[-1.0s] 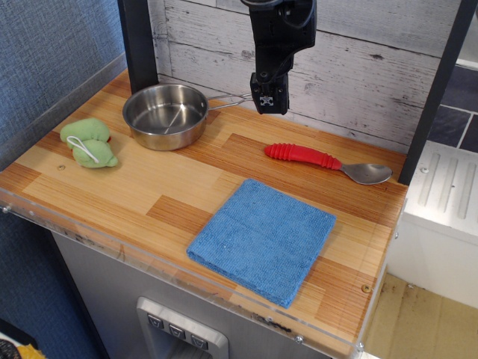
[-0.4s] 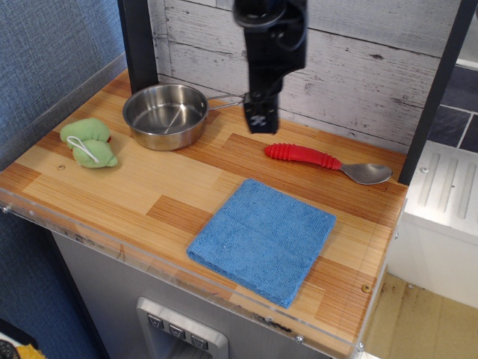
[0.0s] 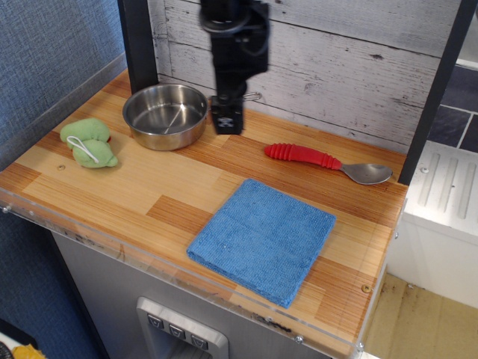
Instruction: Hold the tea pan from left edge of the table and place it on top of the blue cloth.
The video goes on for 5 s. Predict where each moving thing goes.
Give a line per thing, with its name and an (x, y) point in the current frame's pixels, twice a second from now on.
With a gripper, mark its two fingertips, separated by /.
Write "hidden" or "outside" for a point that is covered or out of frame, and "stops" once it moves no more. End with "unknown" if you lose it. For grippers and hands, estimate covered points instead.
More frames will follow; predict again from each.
steel pan with wire handle: (168, 117) (168, 117) (168, 117) (169, 114) (170, 110) (167, 111) (161, 95) (202, 119) (244, 143) (258, 191) (270, 226)
black robot gripper: (227, 134)/(235, 124) (183, 138)/(192, 125) (159, 149)/(168, 129) (164, 146)/(171, 129) (166, 141)/(169, 132) (168, 141)/(171, 133) (161, 126)/(164, 118) (194, 156)/(199, 147) (227, 185)/(233, 175) (236, 233)/(243, 223) (246, 269)/(252, 259)

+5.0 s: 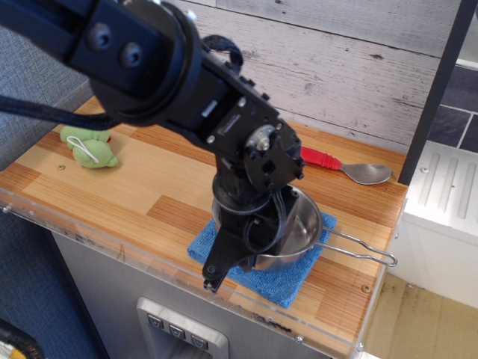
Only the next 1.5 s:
black robot gripper: (246, 269)/(252, 259) (237, 276)/(262, 240) (240, 267)/(265, 221) (235, 220)/(258, 169)

